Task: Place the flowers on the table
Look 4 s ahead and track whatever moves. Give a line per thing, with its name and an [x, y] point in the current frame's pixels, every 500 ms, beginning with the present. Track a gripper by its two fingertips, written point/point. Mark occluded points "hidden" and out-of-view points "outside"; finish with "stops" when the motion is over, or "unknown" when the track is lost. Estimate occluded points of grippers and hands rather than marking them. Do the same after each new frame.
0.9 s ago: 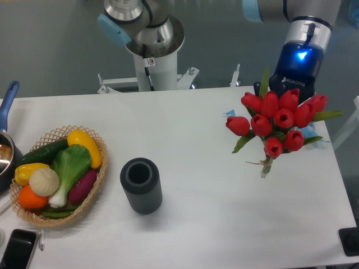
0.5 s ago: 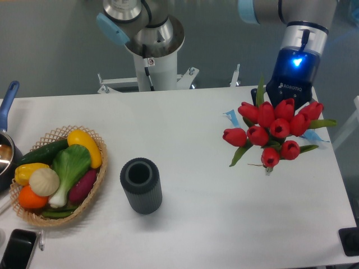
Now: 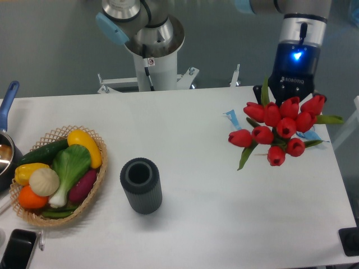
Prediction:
red tulip bouquet: [280, 127] [266, 137] [256, 155] [250, 179] [245, 203] [239, 208] [237, 216] stops
gripper: [286, 140]/[272, 138] [272, 141]/[260, 139] [269, 151]/[257, 148] [261, 172]/[251, 169] [256, 197]/[247, 193] [249, 204]/[240, 199] [264, 211]/[234, 198] [303, 177]/[264, 168] [311, 117]/[275, 103]

